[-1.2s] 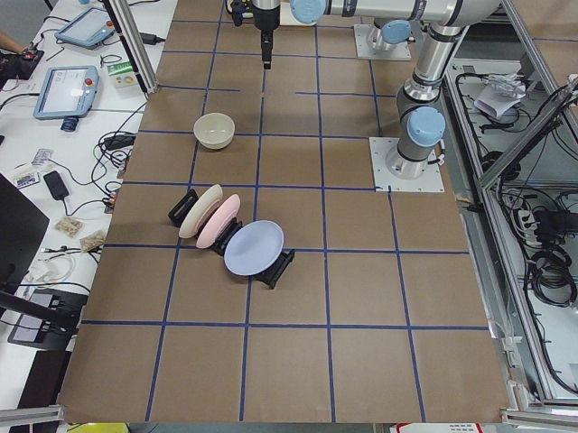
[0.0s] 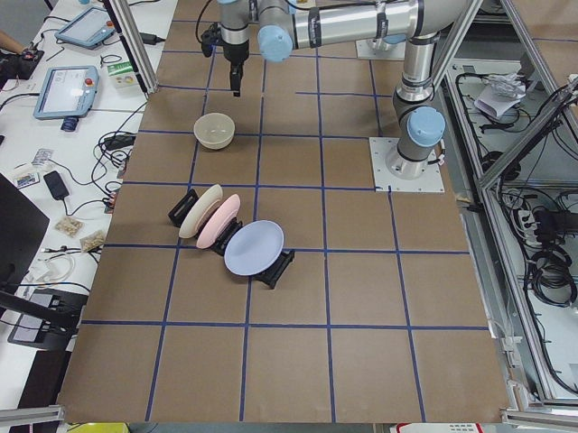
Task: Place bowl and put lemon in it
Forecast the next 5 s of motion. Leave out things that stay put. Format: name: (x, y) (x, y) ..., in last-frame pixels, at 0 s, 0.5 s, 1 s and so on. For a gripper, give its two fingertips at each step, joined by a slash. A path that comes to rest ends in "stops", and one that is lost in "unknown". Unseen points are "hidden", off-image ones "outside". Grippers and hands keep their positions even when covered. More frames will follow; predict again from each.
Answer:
cream bowl: (214, 131) (214, 131) (214, 131) (214, 131) (212, 130) (209, 129) (211, 120) (215, 108) (234, 92) (255, 74) (260, 77)
right gripper: (236, 97)/(237, 89) (228, 116)/(229, 108) (220, 136)/(221, 126) (212, 156)/(213, 145) (210, 153)/(211, 144) (208, 148)/(209, 143) (211, 138)/(212, 133) (215, 126)/(216, 121) (234, 109)/(235, 104) (257, 90)/(257, 87) (261, 92)/(261, 89)

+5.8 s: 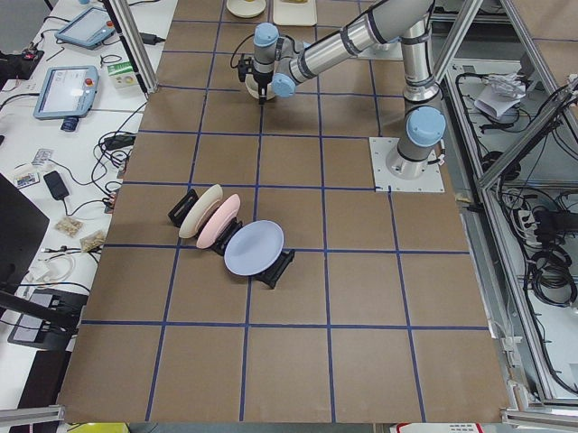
yellow lemon: hidden (248, 5) (250, 28) (252, 52) (252, 69) (256, 76) (259, 80) (261, 83) stops
left gripper: outside (247, 9)/(248, 3) (249, 32)/(250, 25) (250, 56)/(252, 49) (250, 73)/(252, 65) (254, 80)/(256, 72) (256, 80)/(258, 72) (255, 71)/(256, 63) (254, 63)/(255, 55) outside outside
right gripper: (262, 104)/(263, 95) (259, 95)/(260, 87) (267, 84)/(267, 76) (273, 75)/(273, 68) stops

